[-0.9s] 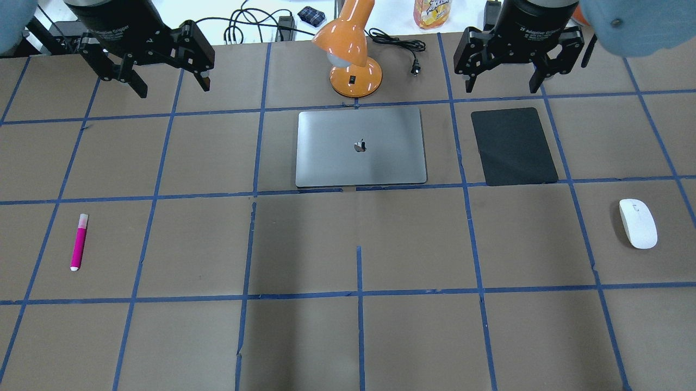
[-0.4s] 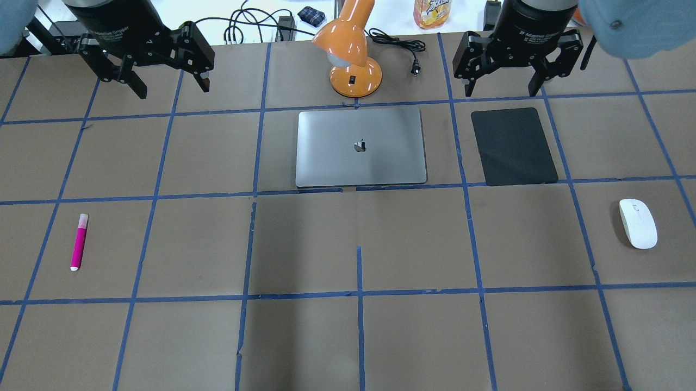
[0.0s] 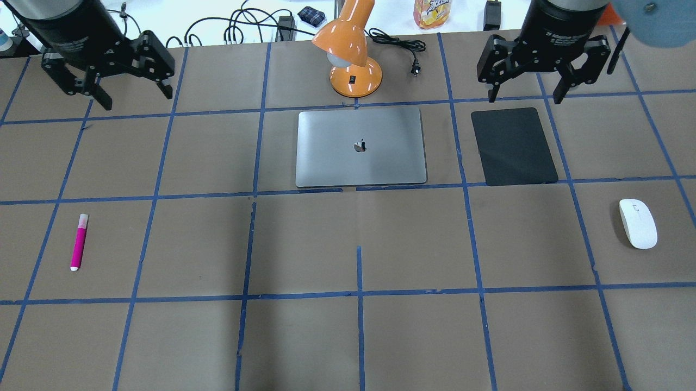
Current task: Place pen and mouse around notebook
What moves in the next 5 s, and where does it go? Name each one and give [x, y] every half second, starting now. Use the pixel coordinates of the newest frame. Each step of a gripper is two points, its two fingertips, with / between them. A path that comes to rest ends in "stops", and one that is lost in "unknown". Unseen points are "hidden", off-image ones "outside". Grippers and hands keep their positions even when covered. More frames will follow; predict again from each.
pink marker pen: [79, 242] [79, 242] [79, 242] [79, 242] [79, 242] [79, 242] [80, 241] [92, 225] [144, 210] [239, 213] [310, 219]
white computer mouse: [638, 223] [638, 223] [638, 223] [638, 223] [638, 223] [638, 223] [638, 223] [638, 223] [640, 213] [593, 167] [525, 137]
robot's left gripper: [113, 104]/[169, 94] [44, 160]/[93, 146] [43, 215]/[86, 205] [48, 228]/[86, 220] [57, 232]/[90, 225] [75, 233]/[82, 231] [75, 232]/[82, 231] [88, 217]/[95, 215] [138, 205]/[145, 202] [227, 210]/[232, 205] [298, 218]/[302, 213]
robot's right gripper: [492, 98]/[552, 100] [575, 106]/[639, 107] [641, 142]/outside [626, 172]/[677, 173] [622, 193]/[666, 192] [617, 210]/[659, 210] [614, 221]/[655, 221] [618, 224]/[651, 224] [623, 216]/[650, 217] [578, 170]/[605, 167] [512, 138]/[536, 135]

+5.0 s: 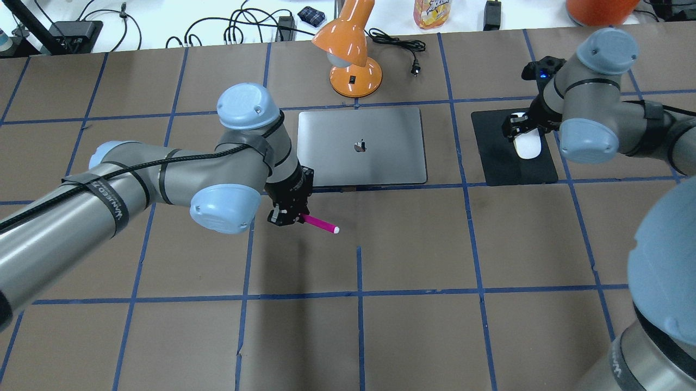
pink marker pen: [310, 219] [349, 231] [361, 240] stops
robot's left gripper: [298, 218]/[302, 213] [340, 231]/[342, 225] [350, 242]/[351, 235] [342, 237]/[348, 219] [292, 201]/[314, 167] [197, 164]/[236, 136] [149, 147]/[201, 128] [144, 144]/[200, 136] [138, 124]/[194, 125] [134, 114]/[190, 117] [132, 106]/[189, 108]
robot's right gripper: [512, 138]/[536, 135] [499, 142]/[522, 139] [499, 139]/[534, 136] [510, 129]/[553, 125] [492, 116]/[548, 113] [488, 119]/[550, 115] [486, 118]/[548, 114] [486, 115]/[547, 111] [486, 114]/[547, 109] [486, 110]/[547, 106] [489, 107]/[550, 103]

